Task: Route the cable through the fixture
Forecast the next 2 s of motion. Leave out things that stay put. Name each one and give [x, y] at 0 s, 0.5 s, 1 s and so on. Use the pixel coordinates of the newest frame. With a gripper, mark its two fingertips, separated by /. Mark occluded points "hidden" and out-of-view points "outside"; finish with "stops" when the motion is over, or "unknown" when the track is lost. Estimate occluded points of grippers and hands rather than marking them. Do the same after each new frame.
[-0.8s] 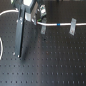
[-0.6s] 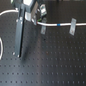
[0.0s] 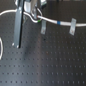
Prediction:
white cable: [39, 17] [43, 15] [43, 18] [42, 19] [41, 21]
robot gripper: [35, 18]/[36, 16] [40, 17]/[41, 15] [41, 19]/[42, 17] [40, 21]/[41, 19] [38, 22]/[39, 20]

